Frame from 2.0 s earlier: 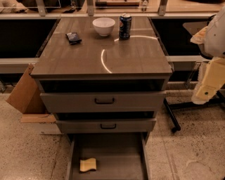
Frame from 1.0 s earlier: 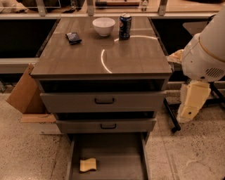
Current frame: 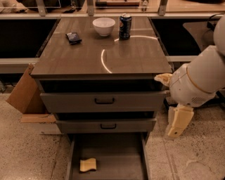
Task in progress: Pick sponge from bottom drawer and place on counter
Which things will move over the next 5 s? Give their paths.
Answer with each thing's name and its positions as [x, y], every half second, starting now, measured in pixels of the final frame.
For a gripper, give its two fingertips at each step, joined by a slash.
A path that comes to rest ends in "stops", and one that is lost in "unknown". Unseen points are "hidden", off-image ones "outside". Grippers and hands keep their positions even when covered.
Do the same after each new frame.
robot gripper: [155, 78]/[169, 138] [147, 92]/[160, 149] [144, 93]/[158, 150] [137, 101]/[151, 154] [131, 108]/[145, 158] [125, 115]/[139, 163] [120, 122]/[135, 167] [114, 128]/[129, 171] [109, 133]/[122, 174] [105, 138]/[118, 176] [103, 139]/[115, 176]

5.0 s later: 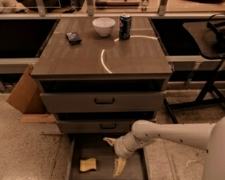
robot gripper: [103, 139]/[115, 176] [102, 141]/[111, 177] [100, 143]/[107, 178] [98, 144]/[104, 178] [98, 143]/[103, 176] [96, 144]/[100, 176] [93, 146]/[98, 176] [92, 147]/[95, 177] [90, 148]/[93, 178] [90, 150]/[92, 178] [89, 152]/[91, 178]

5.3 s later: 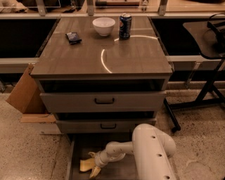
yellow sponge: [88, 165] [89, 165] [89, 165] [90, 164] [93, 163] [96, 162] [101, 159] [107, 155] [114, 152] [118, 147] [129, 133]
robot gripper: [89, 153]/[90, 178] [89, 154]/[91, 175] [89, 156]/[91, 173] [90, 156]/[93, 171] [92, 155]/[96, 169] [95, 154]/[99, 168] [100, 151]/[105, 165] [106, 146]/[112, 161] [112, 141]/[120, 157] [117, 136]/[123, 153] [128, 122]/[134, 141]

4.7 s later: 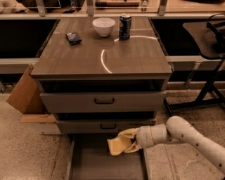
yellow sponge: [120, 145] [131, 129] [135, 121] [139, 112] [145, 96] [144, 91] [146, 81] [147, 63] [142, 52] [142, 52] [139, 46]
robot gripper: [118, 135]/[124, 152] [131, 118]/[136, 136] [135, 110]/[140, 129] [138, 101]/[143, 120] [145, 84]/[150, 104] [144, 79]/[149, 100] [146, 69]/[150, 90] [147, 51]/[152, 73] [143, 40]/[147, 63] [142, 40]/[146, 63] [139, 35]/[142, 57]

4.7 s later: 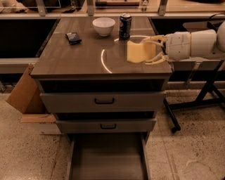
yellow sponge: [141, 52] [138, 43] [133, 35] [128, 32] [121, 34] [115, 36] [112, 38] [111, 39] [110, 38] [111, 44] [111, 45]
robot gripper: [142, 40]/[145, 64] [138, 32]/[140, 54] [134, 25]/[135, 46] [129, 22]/[129, 42] [122, 24]/[122, 42] [117, 26]/[116, 43] [114, 29]/[114, 46] [113, 30]/[112, 47] [112, 30]/[111, 46] [118, 20]/[114, 52] [124, 11]/[119, 50]

